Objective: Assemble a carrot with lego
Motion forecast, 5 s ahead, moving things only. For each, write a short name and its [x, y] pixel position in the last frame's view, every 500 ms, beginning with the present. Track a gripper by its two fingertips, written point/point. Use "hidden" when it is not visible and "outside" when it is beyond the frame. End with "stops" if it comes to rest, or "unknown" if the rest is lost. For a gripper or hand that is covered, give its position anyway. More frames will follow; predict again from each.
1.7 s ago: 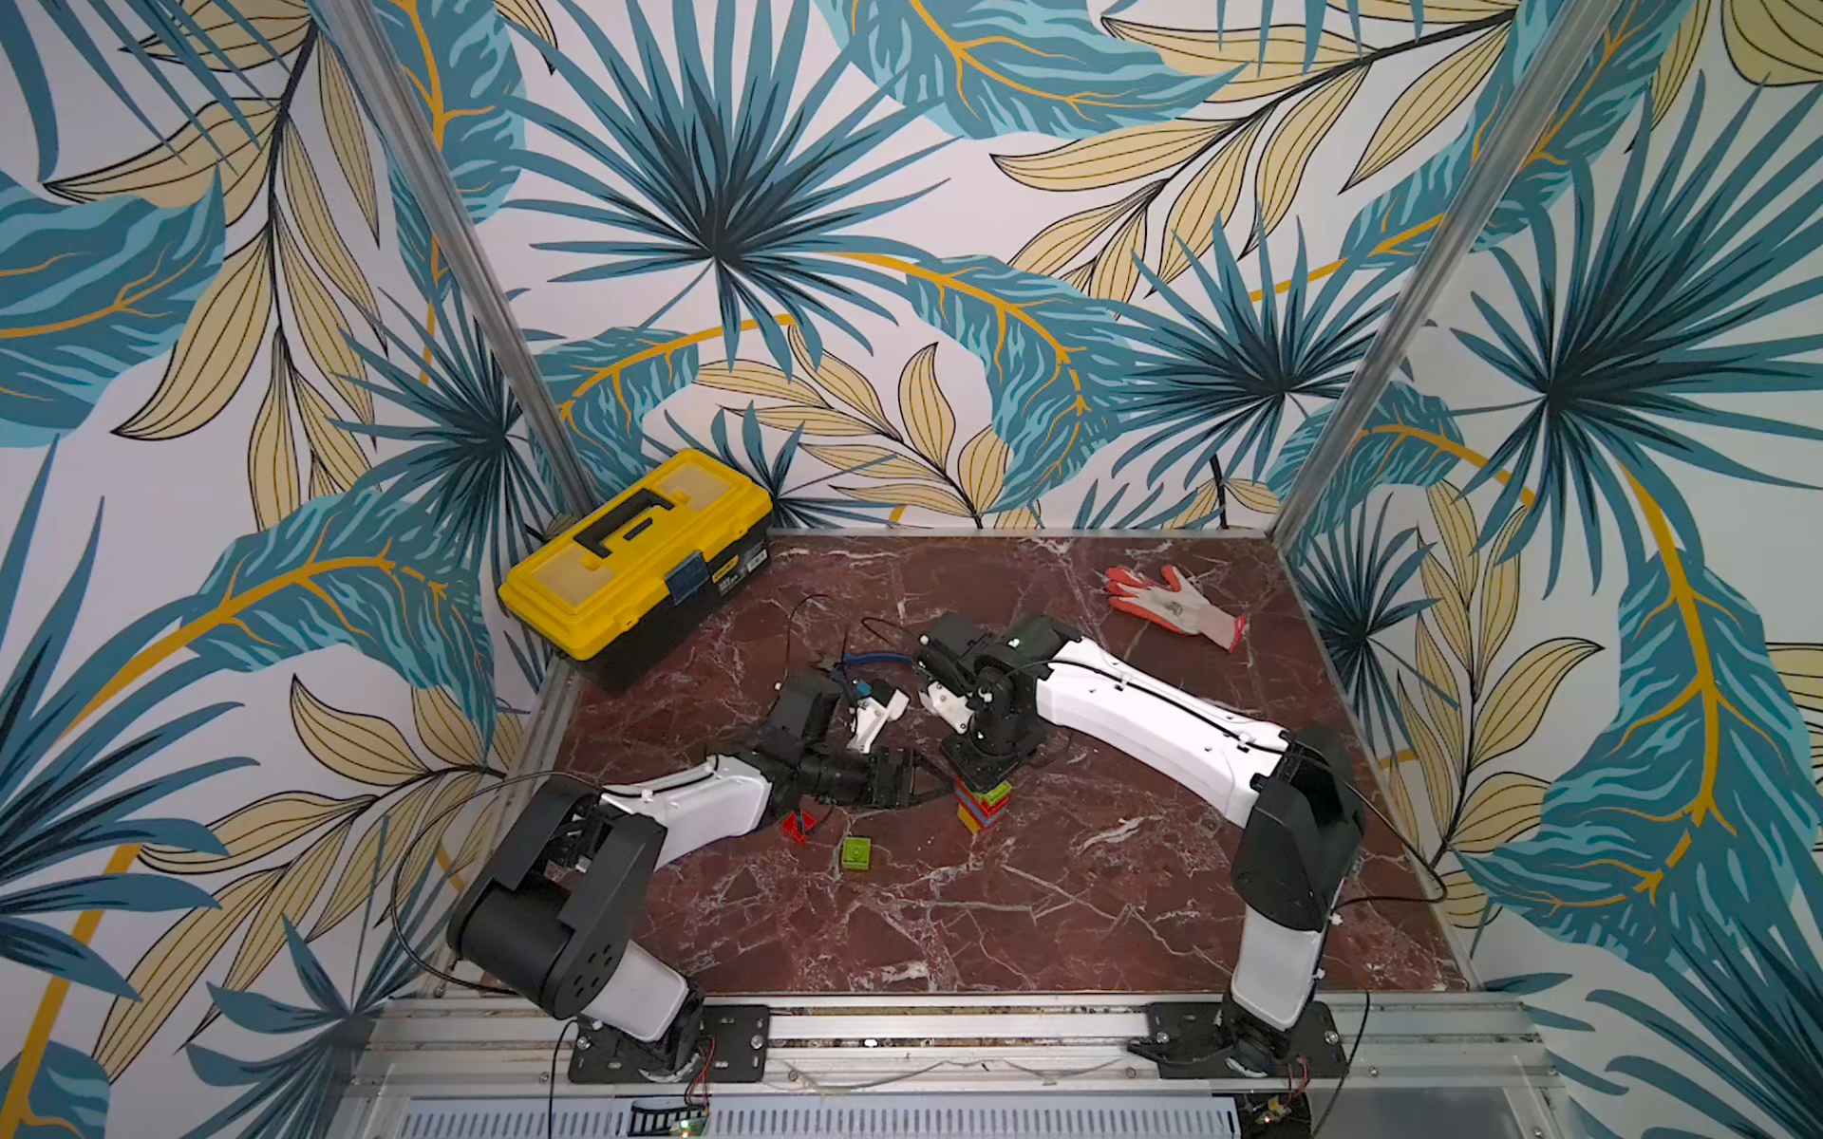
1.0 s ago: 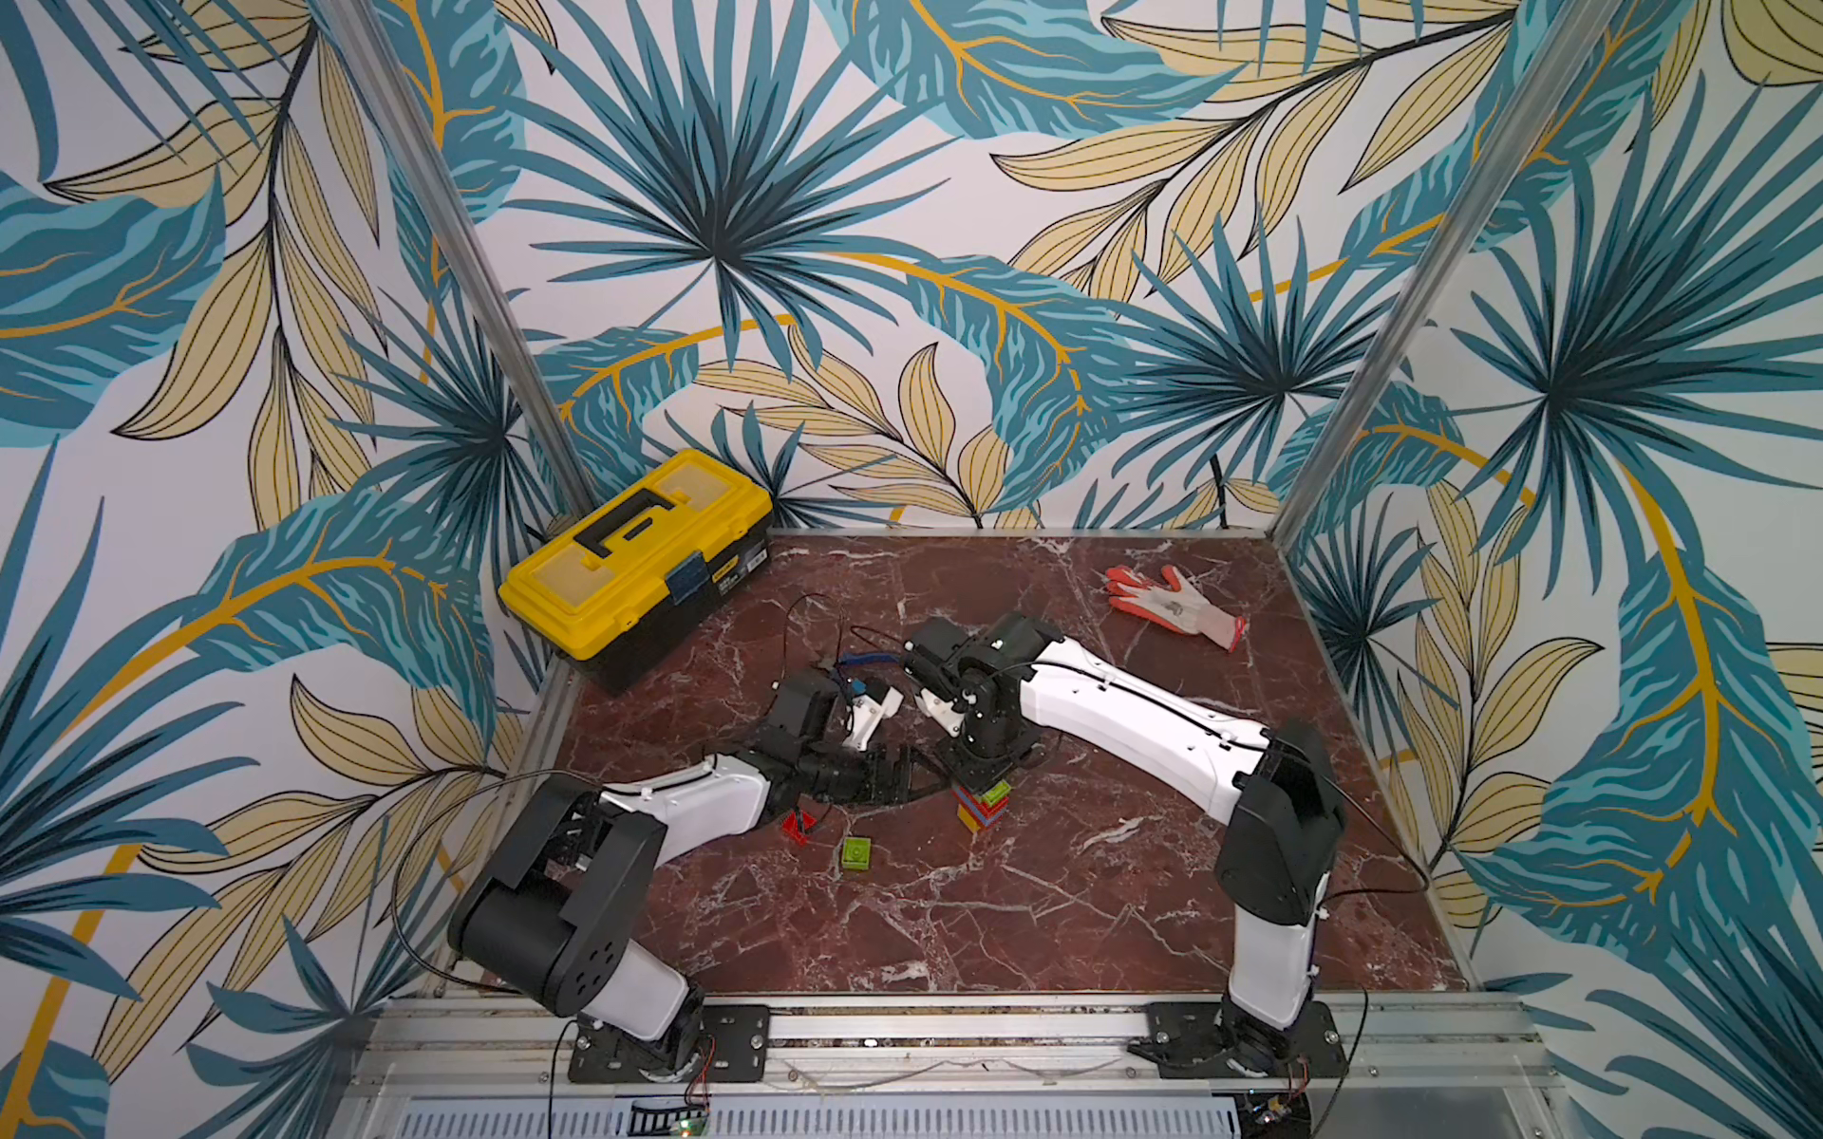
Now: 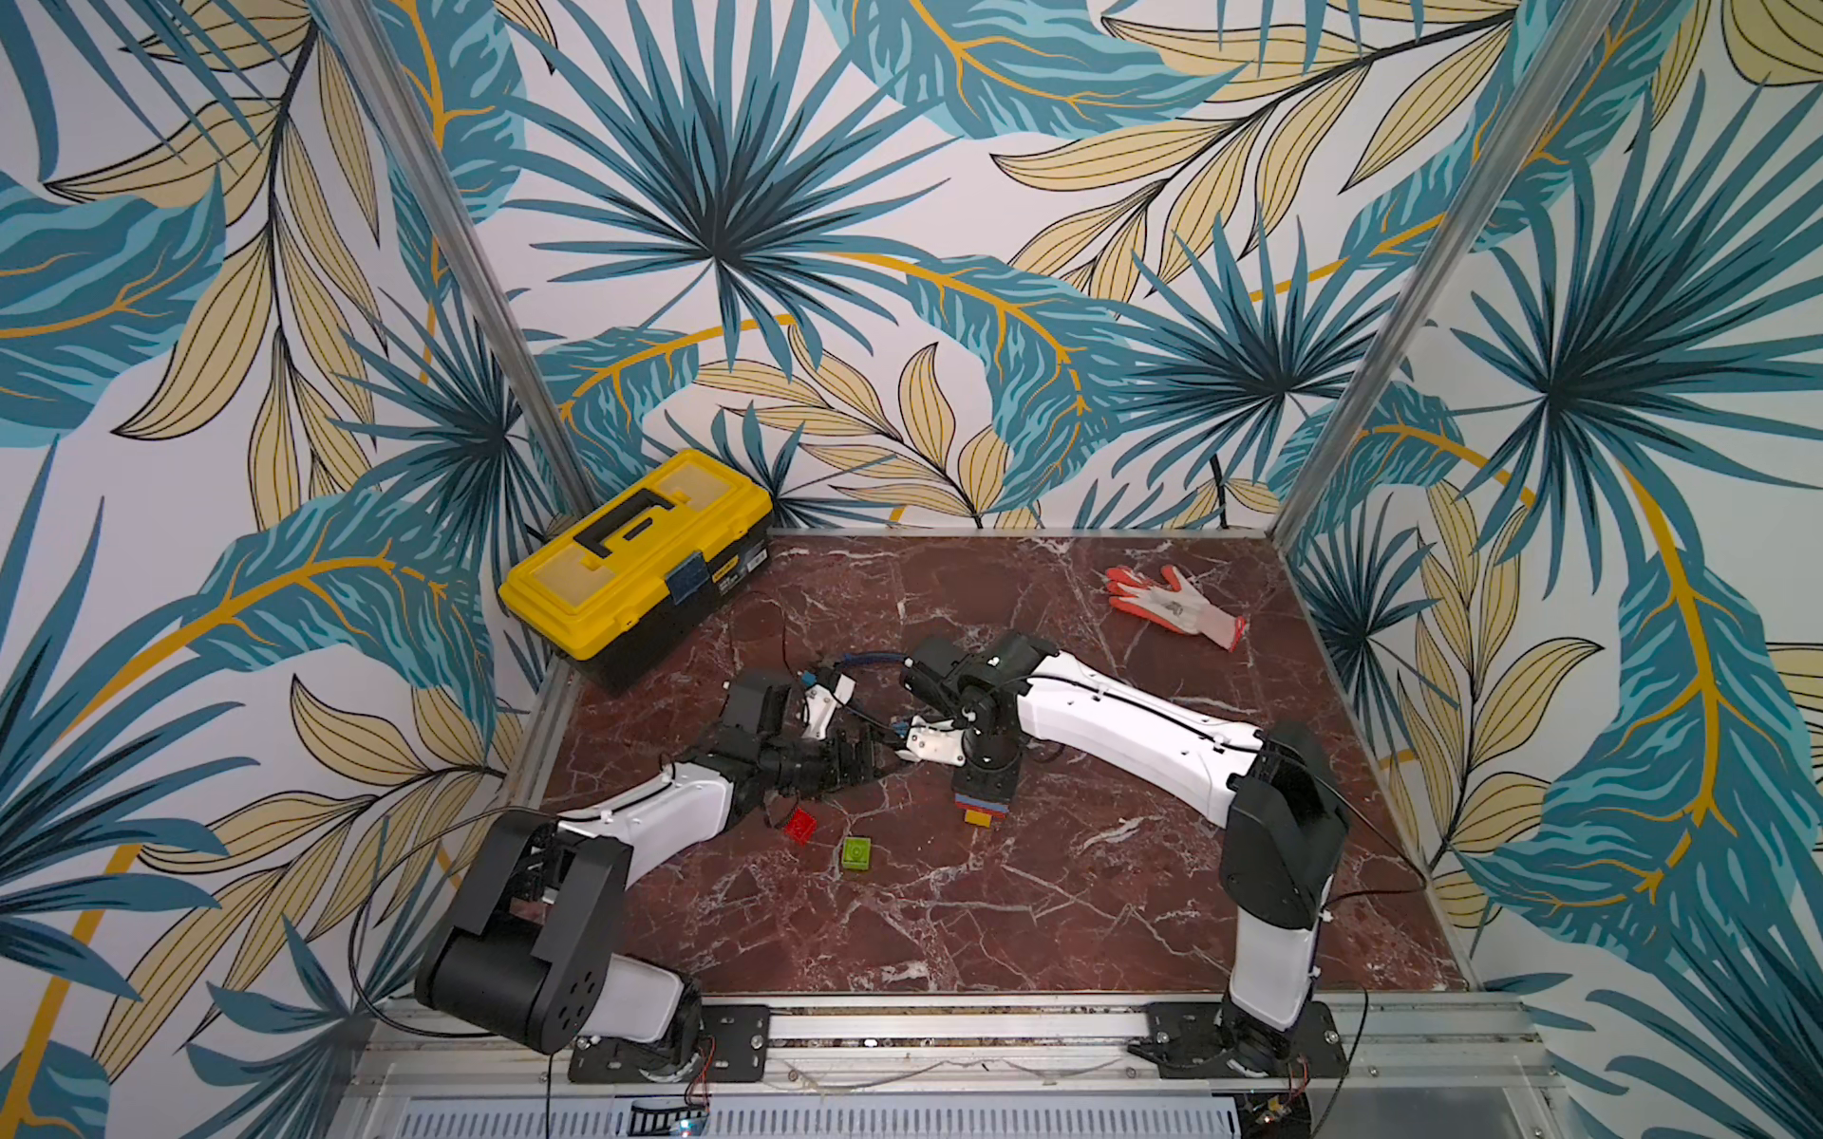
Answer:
small red lego brick: [800, 823] [800, 823] [800, 823] [800, 823] [800, 824] [800, 826] [800, 829] [805, 819] [841, 773] [901, 740] [946, 749]
left gripper: [909, 766]/[909, 752] [898, 762]/[896, 746] [850, 789]/[869, 770] [775, 837]/[832, 814] [778, 840]/[829, 811] [781, 843]/[825, 810] [786, 843]/[815, 820] [791, 829]/[819, 808] [824, 777]/[858, 766] [884, 739]/[918, 735] [929, 743]/[963, 743]
right gripper: [960, 794]/[1003, 803] [950, 780]/[997, 793] [982, 753]/[1003, 745] [1043, 718]/[1017, 672] [1049, 736]/[1024, 690] [1054, 752]/[1031, 707] [1051, 752]/[1028, 709] [1046, 756]/[1023, 716] [1032, 769]/[1012, 745] [1018, 778]/[1000, 757] [1011, 789]/[991, 755]

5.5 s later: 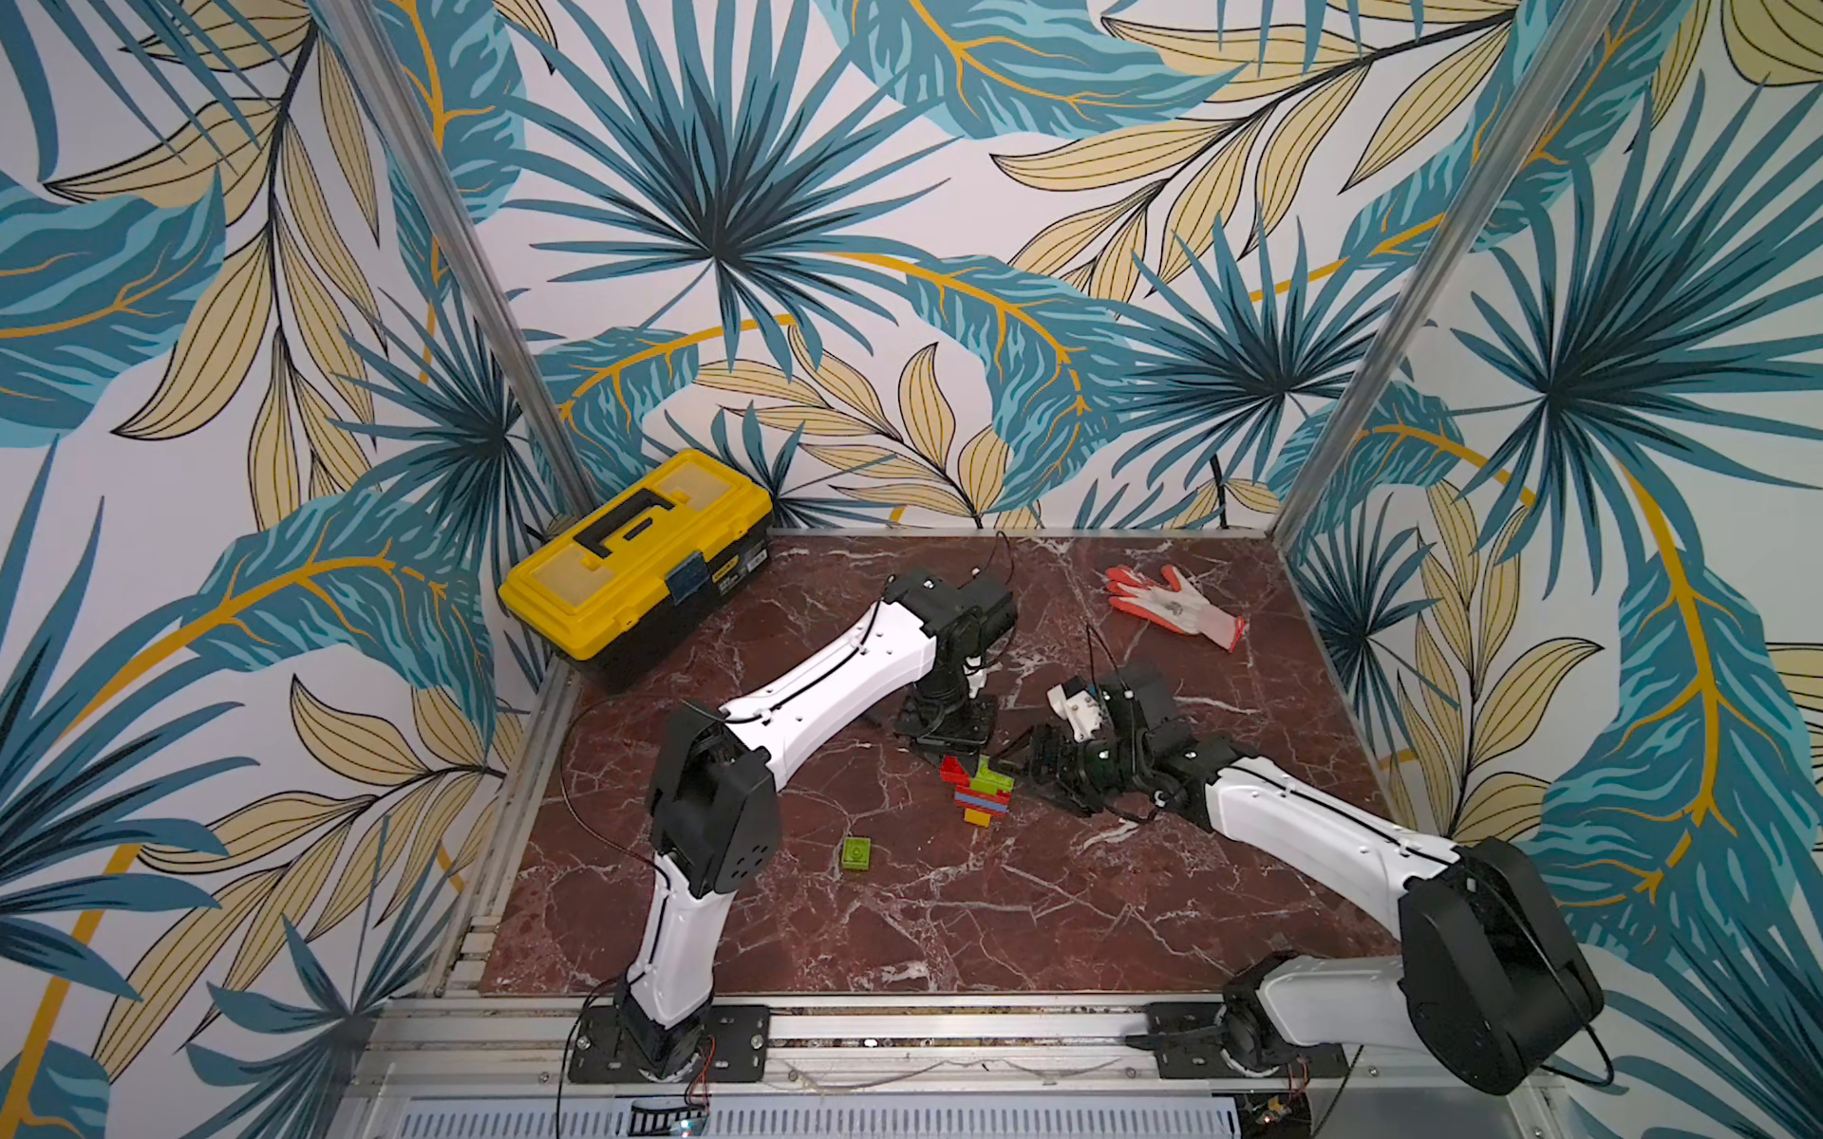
left gripper: [937, 763]/[971, 763] [940, 755]/[974, 755] [943, 757]/[977, 757] [943, 757]/[977, 760] [943, 757]/[977, 763] [943, 757]/[977, 763] [943, 757]/[977, 763] [937, 757]/[981, 764] [921, 757]/[994, 766] [899, 750]/[981, 754] [887, 752]/[953, 745]

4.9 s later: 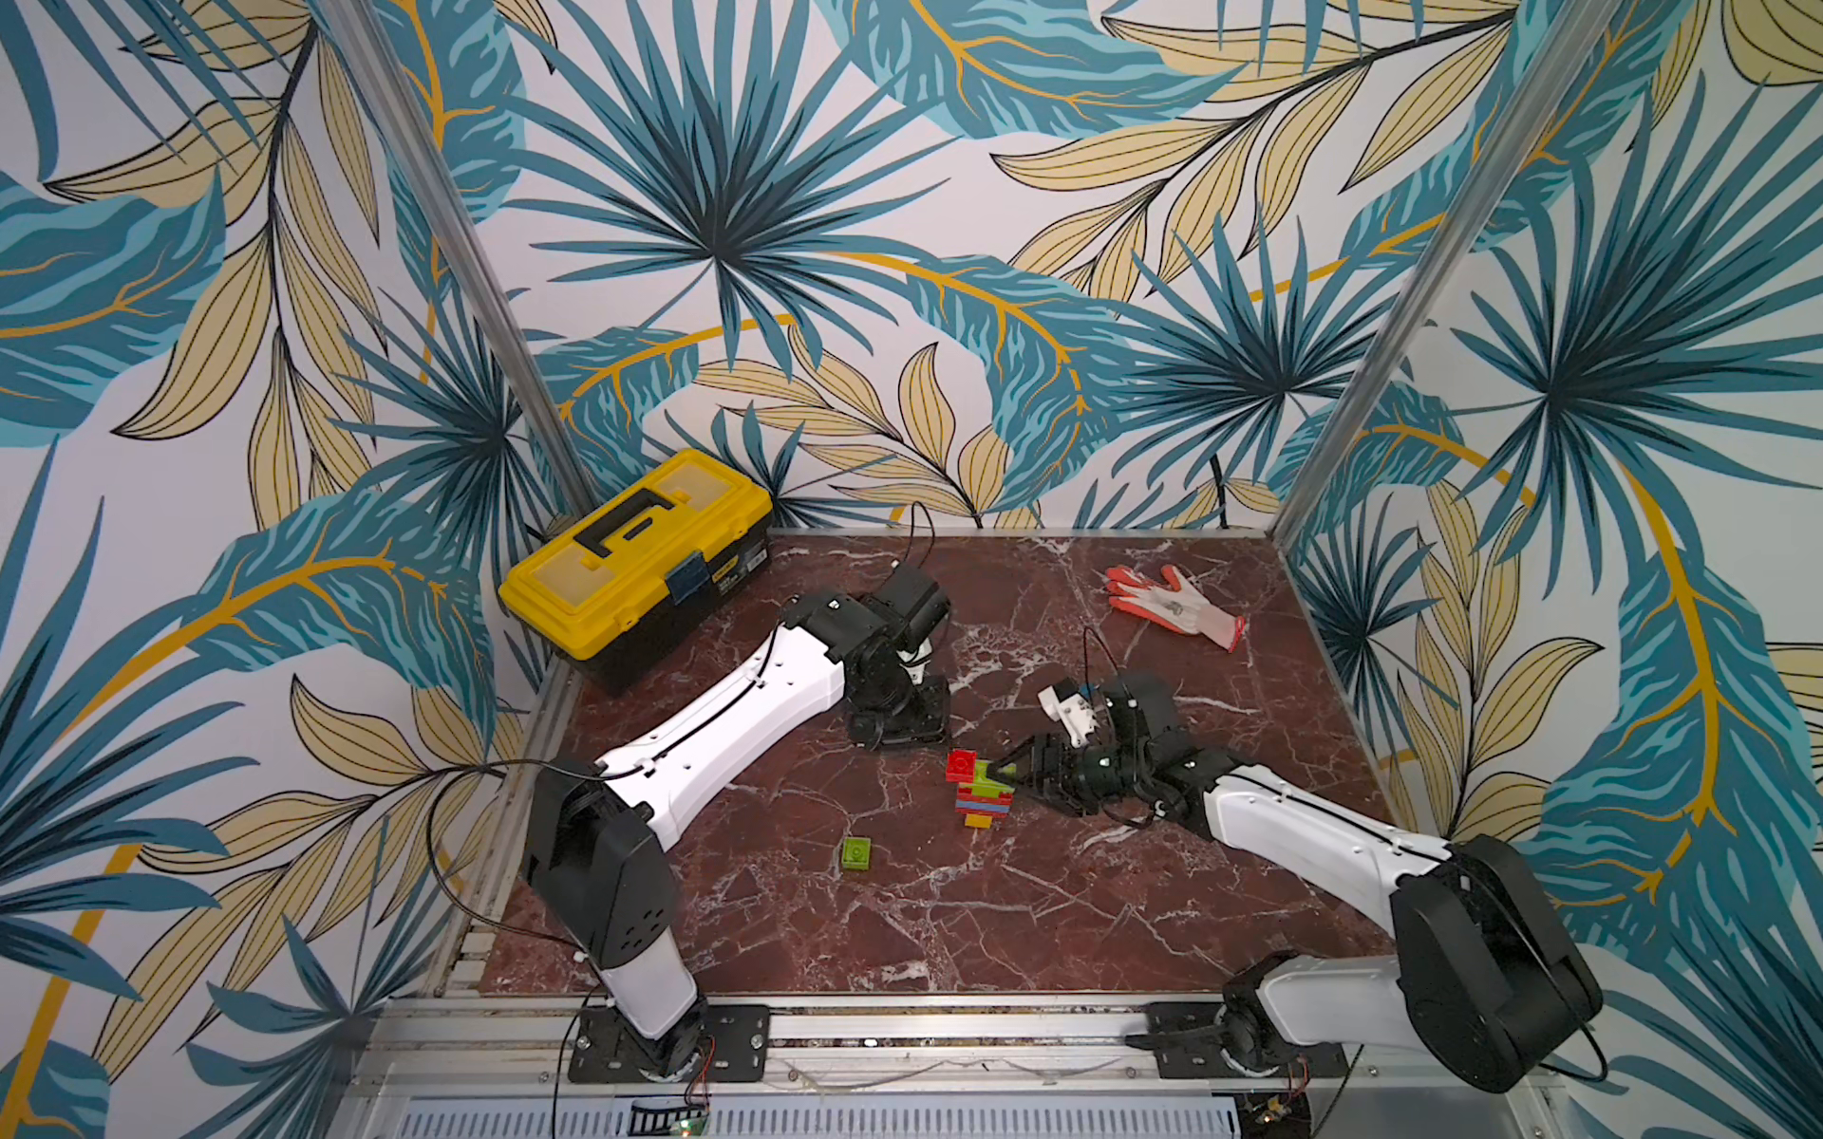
left gripper: [874, 752]/[949, 746] [935, 754]/[969, 741] [949, 772]/[966, 760] [952, 774]/[969, 762] [954, 773]/[971, 762] [952, 767]/[969, 756] [950, 755]/[968, 743] [848, 773]/[869, 757] [737, 815]/[768, 792] [720, 828]/[759, 797] [715, 831]/[758, 797]
right gripper: [1006, 792]/[986, 772] [1006, 792]/[986, 772] [1006, 792]/[986, 772] [1009, 795]/[989, 772] [1012, 795]/[992, 770] [1015, 786]/[995, 762] [1018, 782]/[998, 760] [946, 833]/[923, 804] [841, 863]/[877, 847] stops

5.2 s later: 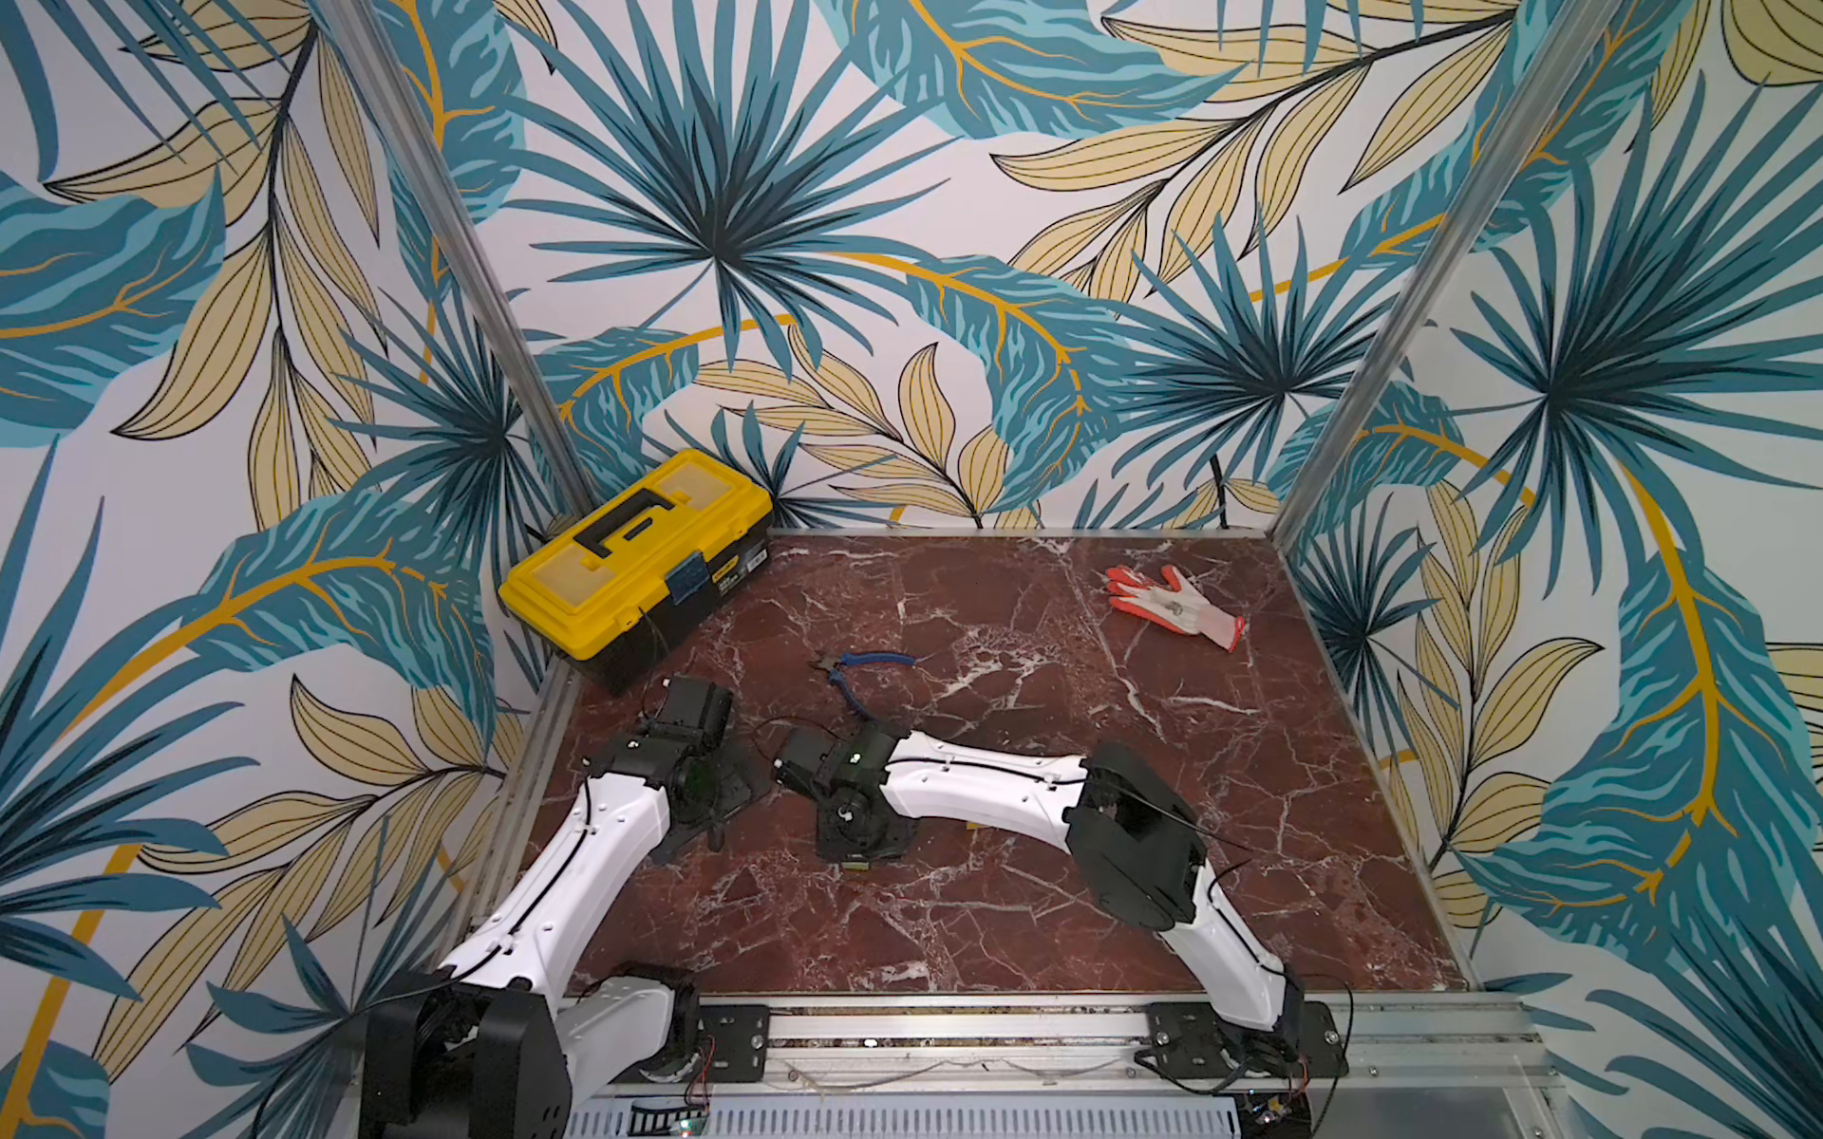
small green lego brick: [855, 851] [849, 846] hidden [1050, 741] [1034, 759] [1019, 764] stops
left gripper: [715, 831]/[758, 797] [715, 831]/[761, 797] [755, 780]/[778, 757] [925, 752]/[944, 736] [957, 776]/[972, 764] stops
right gripper: [837, 857]/[872, 857] [832, 851]/[866, 851] [843, 780]/[874, 780] [1038, 740]/[1070, 743] [1017, 753]/[1051, 752] [1002, 758]/[1036, 755] [997, 763]/[1031, 760] [997, 763]/[1031, 760] [993, 763]/[1034, 759] stops

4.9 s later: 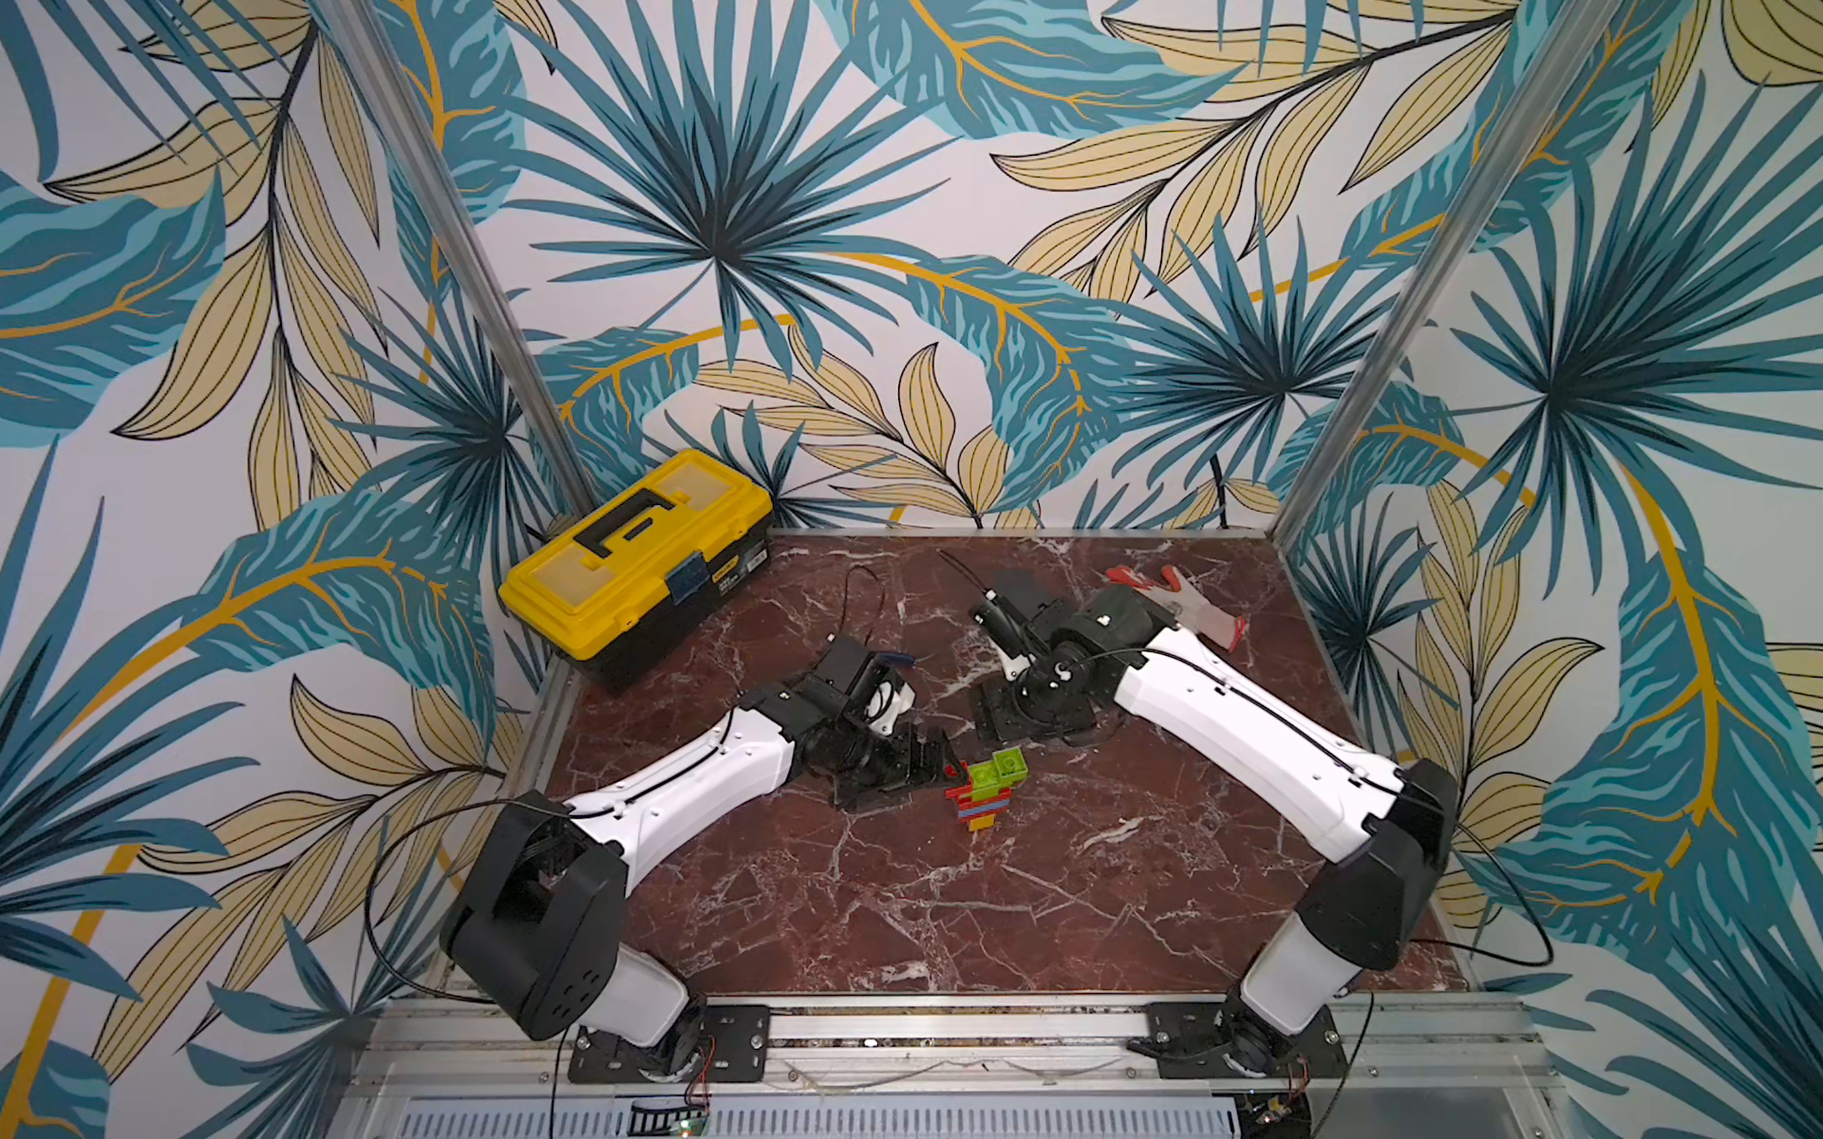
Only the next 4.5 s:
multicolored lego stack: [980, 797] [980, 797] [980, 797] [978, 797] [975, 791] [977, 756] [985, 841] stops
small red lego brick: [957, 780] [957, 780] [957, 776] [952, 778] [947, 774] [945, 733] [931, 807] [926, 818] stops
small green lego brick: [1008, 763] [1010, 763] [1011, 761] [1006, 759] [999, 749] [994, 692] hidden hidden hidden [957, 792]
left gripper: [949, 783]/[966, 769] [949, 783]/[968, 769] [880, 737]/[890, 717] [841, 718]/[847, 695] [832, 717]/[836, 693] [821, 713]/[823, 688] [812, 726]/[812, 703] [814, 726]/[816, 703] [789, 726]/[793, 700] [618, 726]/[717, 693]
right gripper: [983, 738]/[1028, 740] [991, 802]/[1035, 792] [966, 823]/[1023, 797] [955, 817]/[1006, 793] [955, 805]/[995, 788] [954, 766]/[993, 749] [954, 835]/[988, 809] [945, 841]/[984, 815] [949, 849]/[1012, 819] [1084, 731]/[1200, 720]

